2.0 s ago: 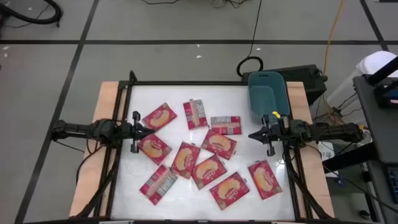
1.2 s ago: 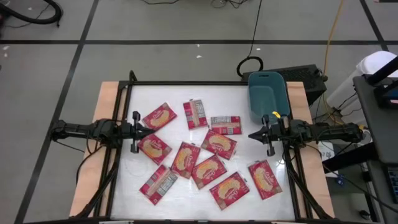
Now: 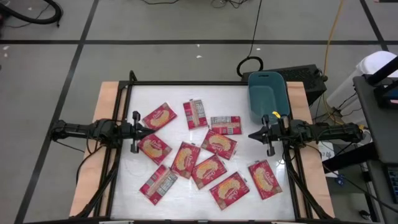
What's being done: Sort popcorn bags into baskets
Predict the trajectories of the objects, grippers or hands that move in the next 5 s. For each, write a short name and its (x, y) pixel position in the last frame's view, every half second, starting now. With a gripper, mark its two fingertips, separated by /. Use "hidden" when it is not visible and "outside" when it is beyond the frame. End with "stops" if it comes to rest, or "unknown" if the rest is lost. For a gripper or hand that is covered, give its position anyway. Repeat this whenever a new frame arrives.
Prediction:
robot's left gripper: (155, 131)/(155, 132) (155, 131)/(155, 132) (155, 131)/(155, 132) (155, 131)/(155, 132) (155, 131)/(155, 131) (155, 131)/(155, 131) (148, 127)/(148, 127) (146, 119)/(146, 119) (155, 115)/(155, 115) (174, 125)/(174, 130) (178, 152)/(177, 159)

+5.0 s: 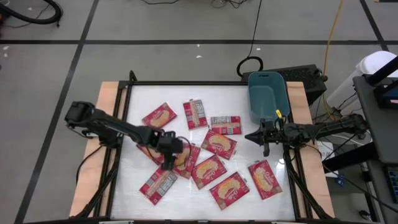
red popcorn bag: (185, 160) (185, 160) (185, 160) (186, 159) (195, 154) (203, 152) (203, 156) (199, 162) (196, 167) (192, 167) (191, 167)
robot's left gripper: (178, 152)/(177, 159) (177, 156)/(174, 162) (178, 159)/(173, 161) (178, 159)/(173, 160) (187, 158)/(187, 158) (197, 155)/(197, 155) (200, 159)/(200, 159) (200, 157)/(200, 157) (200, 155)/(200, 155) (187, 170)/(187, 170) (183, 163)/(183, 164)
robot's right gripper: (245, 138)/(245, 138) (244, 139)/(244, 139) (243, 140)/(243, 140) (243, 139)/(243, 139) (242, 139)/(242, 139) (233, 150)/(233, 149) (223, 159)/(223, 150) (217, 168)/(216, 159) (211, 172)/(210, 163) (206, 170)/(205, 161) (203, 159)/(199, 153)

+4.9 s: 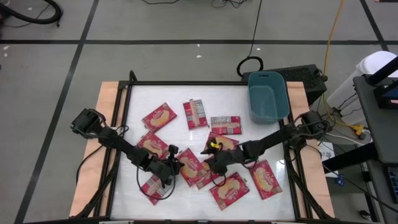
red popcorn bag: (191, 167) (190, 166) (188, 165) (190, 155) (199, 154) (210, 155) (220, 155) (222, 154) (223, 151) (223, 147) (223, 144)
robot's left gripper: (184, 164)/(184, 164) (184, 162)/(184, 162) (188, 160)/(188, 160) (185, 143)/(185, 144) (179, 138)/(179, 139) (194, 157)/(194, 161) (212, 142)/(213, 157) (216, 147)/(216, 148) (214, 144)/(214, 145) (214, 140)/(214, 141) (215, 137)/(215, 138)
robot's right gripper: (203, 160)/(200, 153) (198, 165)/(193, 161) (194, 166)/(194, 165) (195, 156)/(195, 156) (213, 150)/(213, 150) (230, 151)/(230, 151) (229, 156)/(229, 155) (230, 157)/(230, 156) (239, 155)/(241, 146) (250, 159)/(256, 148) (216, 158)/(223, 147)

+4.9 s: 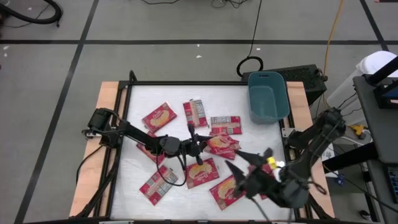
red popcorn bag: (223, 144) (223, 145) (223, 147) (223, 148) (223, 149) (222, 150) (222, 147) (232, 130) (256, 100) (266, 93) (265, 97)
robot's left gripper: (214, 138)/(215, 139) (215, 137)/(215, 139) (215, 140)/(215, 141) (214, 143)/(214, 144) (213, 143)/(213, 144) (213, 144)/(213, 145) (213, 142)/(213, 143) (202, 128)/(207, 137) (206, 137)/(210, 145) stops
robot's right gripper: (226, 159)/(234, 149) (207, 173)/(209, 161) (252, 191)/(253, 182) (237, 160)/(238, 151) (241, 162)/(243, 151) (227, 158)/(227, 148) (227, 150)/(227, 149) (244, 129)/(244, 128) (269, 97)/(269, 97) (270, 94)/(270, 93) (267, 94)/(267, 93)

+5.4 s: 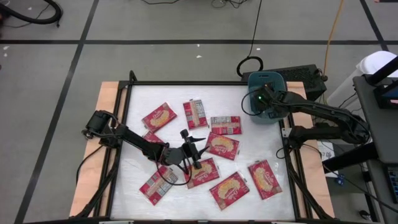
red popcorn bag: (221, 146) (221, 146) (221, 146) (221, 146) (221, 146) (221, 146) (221, 148) (221, 152) (220, 155) stops
robot's left gripper: (206, 138)/(209, 146) (207, 140)/(210, 148) (207, 141)/(210, 149) (207, 140)/(210, 148) (205, 144)/(207, 152) (202, 143)/(204, 150) (205, 131)/(207, 138) (207, 137)/(208, 145) (207, 160)/(206, 167) (207, 143)/(208, 151) (206, 141)/(208, 148)
robot's right gripper: (268, 96)/(267, 94) (273, 96)/(272, 89) (278, 92)/(279, 84) (245, 110)/(248, 102) (228, 150)/(228, 141) (229, 166)/(230, 157) (227, 151)/(232, 145) (228, 154)/(233, 148) (227, 149)/(232, 143) (226, 171)/(227, 162) (229, 168)/(229, 162)

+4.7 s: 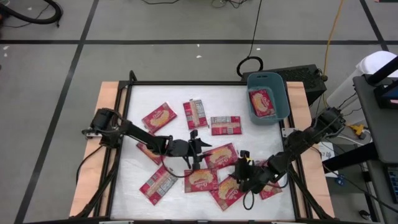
red popcorn bag: (221, 156) (220, 154) (220, 151) (219, 146) (220, 143) (218, 140) (212, 140) (211, 144) (210, 148) (207, 155) (205, 153)
robot's left gripper: (212, 146)/(212, 154) (205, 142)/(207, 149) (205, 142)/(207, 149) (201, 147)/(201, 154) (206, 138)/(207, 147) (207, 143)/(207, 143) (200, 140)/(200, 140) (200, 145)/(200, 145) (193, 142)/(196, 151) (197, 150)/(199, 158) (202, 162)/(202, 163)
robot's right gripper: (228, 174)/(228, 165) (227, 163)/(227, 158) (226, 155)/(226, 154) (224, 149)/(224, 149) (223, 148)/(223, 148) (217, 148)/(217, 147) (206, 147)/(209, 139) (206, 145)/(206, 144) (212, 148)/(212, 147) (209, 157)/(209, 157) (210, 160)/(210, 158)

